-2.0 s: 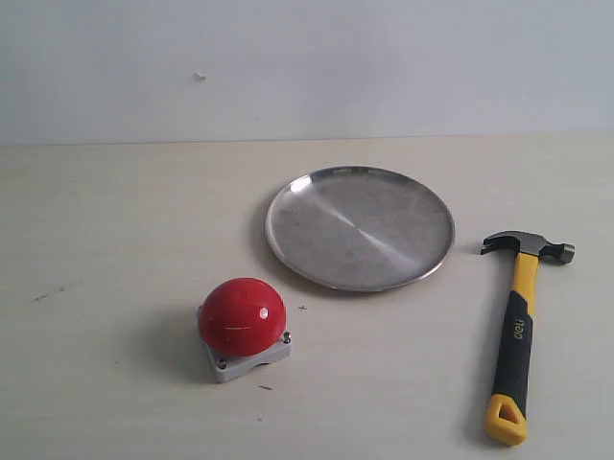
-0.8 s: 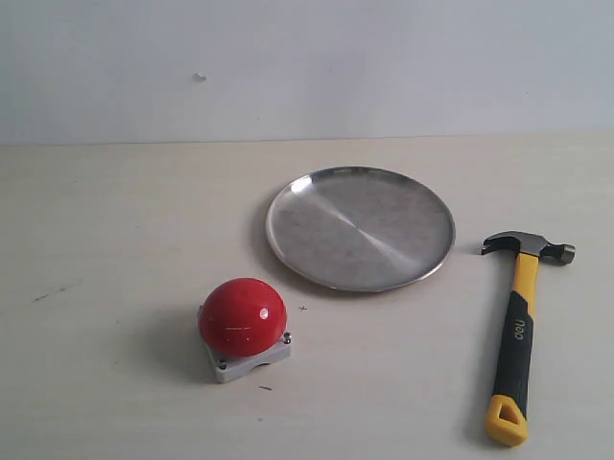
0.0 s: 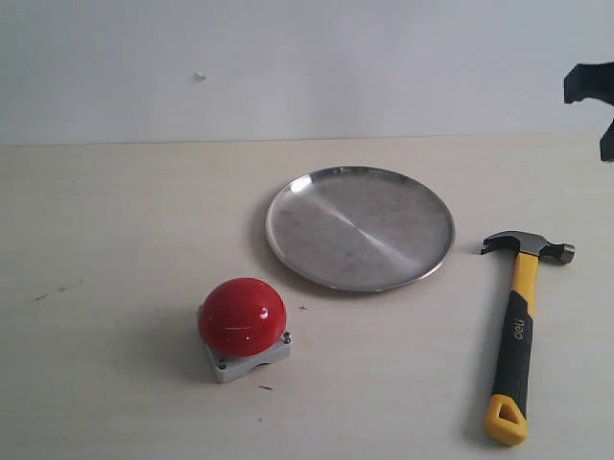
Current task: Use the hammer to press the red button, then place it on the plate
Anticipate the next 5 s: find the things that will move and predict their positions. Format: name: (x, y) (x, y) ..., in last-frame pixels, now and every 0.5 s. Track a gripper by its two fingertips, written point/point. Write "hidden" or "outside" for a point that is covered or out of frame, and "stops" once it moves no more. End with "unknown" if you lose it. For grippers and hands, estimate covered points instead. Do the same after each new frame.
yellow and black claw hammer: (518, 332) (518, 332) (518, 332) (519, 332) (524, 335) (535, 339) (464, 320) (398, 318) (401, 326) stops
robot's right gripper: (606, 149)/outside (516, 255)/(568, 268) (501, 263)/(548, 277) (504, 275)/(552, 289) (514, 281)/(541, 286) (510, 282)/(536, 285) (468, 253)/(493, 257) (366, 214)/(377, 226) (364, 221)/(374, 227) stops

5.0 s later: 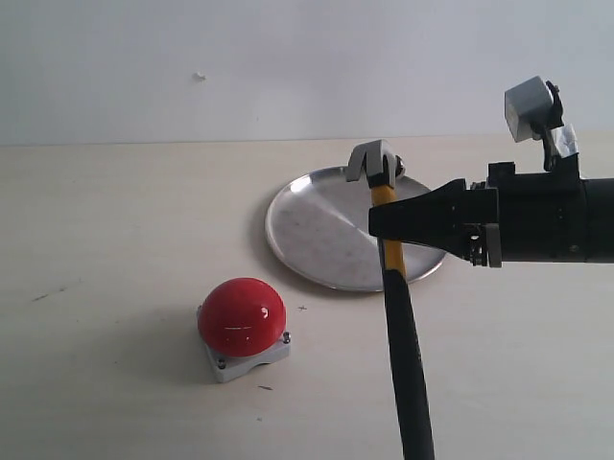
yellow and black claw hammer: (402, 326) (396, 303) (411, 303) (425, 303) (442, 299) (465, 279) (473, 272) (489, 279) (476, 236) (457, 200) (445, 189)
robot's right gripper: (364, 222)/(375, 227) (362, 193)/(373, 203) (369, 196)/(382, 209) (379, 207)/(395, 219) (396, 192)/(414, 205) (421, 147)/(442, 160) (417, 145)/(437, 158) (462, 166)/(489, 176) (477, 119)/(506, 130) (474, 79)/(495, 98) (478, 110)/(492, 128)

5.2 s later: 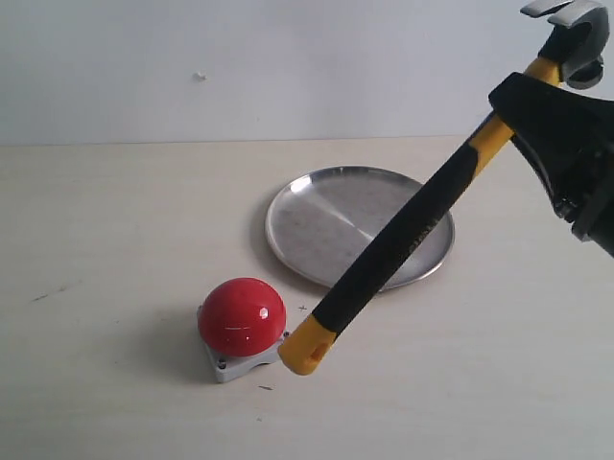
yellow and black claw hammer: (442, 190) (390, 249) (383, 260) (384, 258) (385, 258) (383, 224) (382, 207) (382, 207) (382, 207) (386, 202) (386, 195)
robot's left gripper: outside outside outside outside outside (7, 102)/(8, 102) (172, 186)/(173, 187) (289, 211)/(335, 261) (296, 253)/(340, 301) (332, 252)/(374, 304) (336, 245)/(379, 297)
robot's right gripper: (493, 82)/(501, 105) (422, 158)/(434, 176) (415, 167)/(427, 184) (416, 166)/(429, 183) (417, 166)/(429, 183) (418, 145)/(430, 164) (416, 115)/(429, 136) (416, 130)/(429, 151) (416, 130)/(429, 151) (419, 129)/(432, 150) (426, 127)/(439, 148)

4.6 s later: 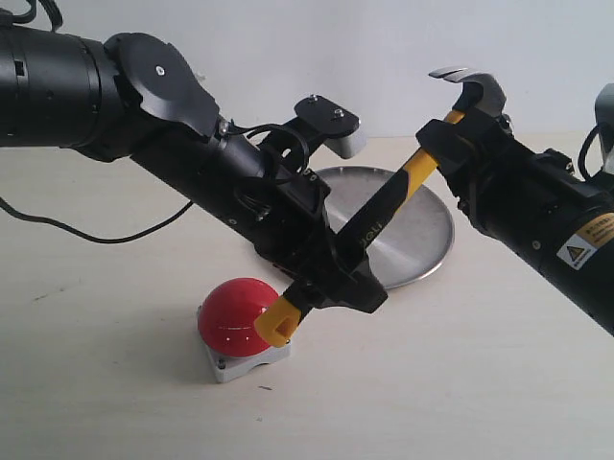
yellow and black claw hammer: (387, 201) (386, 193) (386, 186) (386, 184) (386, 184) (387, 176) (388, 167) (386, 163) (385, 149) (373, 112) (341, 100)
robot's left gripper: (336, 252)/(378, 304) (336, 241)/(379, 292) (344, 219)/(389, 269) (332, 226)/(369, 271) (332, 236)/(368, 281) (340, 249)/(354, 266) (338, 225)/(351, 243) (338, 204)/(352, 222) (338, 189)/(353, 206) (339, 172)/(355, 187) (310, 149)/(330, 164)
robot's right gripper: (424, 127)/(437, 149) (426, 127)/(439, 148) (424, 112)/(436, 134) (424, 112)/(436, 134) (424, 112)/(436, 134) (425, 112)/(437, 134) (425, 105)/(442, 141) (421, 103)/(443, 152) (410, 123)/(437, 172) (494, 190)/(509, 193) (608, 296)/(609, 296)

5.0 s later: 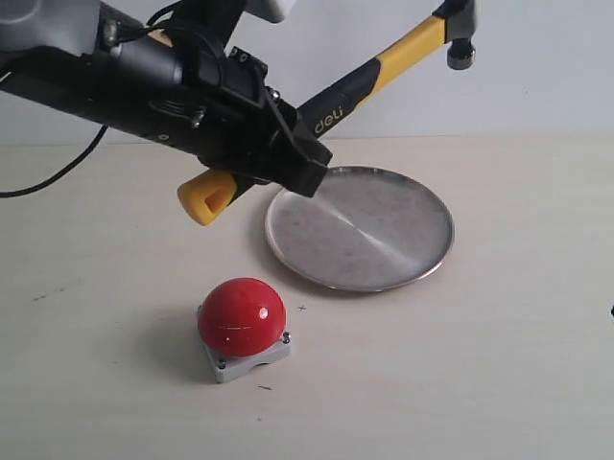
yellow and black claw hammer: (341, 100) (224, 117) (134, 156) (53, 194) (18, 227) (55, 236) (143, 209) (173, 222) (154, 272) (135, 311) (123, 305)
robot's left gripper: (310, 149)/(330, 164) (213, 175)/(237, 187) (106, 274)/(131, 281) (77, 256)/(104, 263) (9, 283)/(33, 286) (62, 349)/(79, 370) (115, 312)/(128, 335) (87, 255)/(101, 275) (83, 323)/(105, 329) (114, 384)/(135, 392) (93, 350)/(115, 359)
robot's right gripper: (608, 296)/(609, 296) outside stops

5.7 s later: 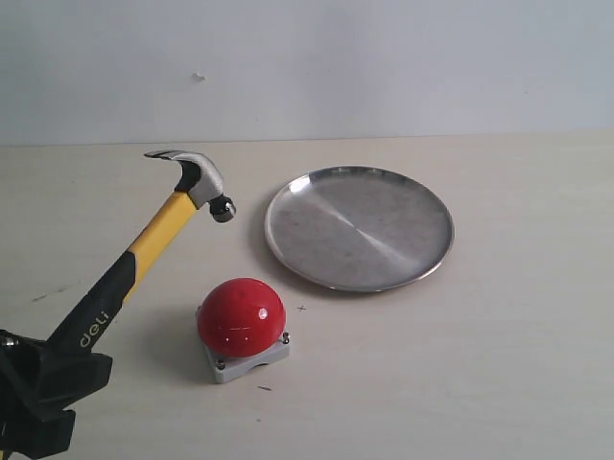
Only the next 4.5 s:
yellow and black claw hammer: (111, 291) (79, 281) (92, 339) (115, 338) (132, 353) (137, 317) (141, 242) (188, 185) (270, 172) (341, 157)
robot's left gripper: (91, 357)/(113, 368) (62, 343)/(87, 349) (65, 411)/(89, 421) (80, 413)/(102, 428) (89, 421)/(110, 439) (110, 367)/(133, 385) (93, 414)/(115, 433) (258, 211)/(282, 211) (359, 167)/(376, 157) (355, 195)/(371, 185)

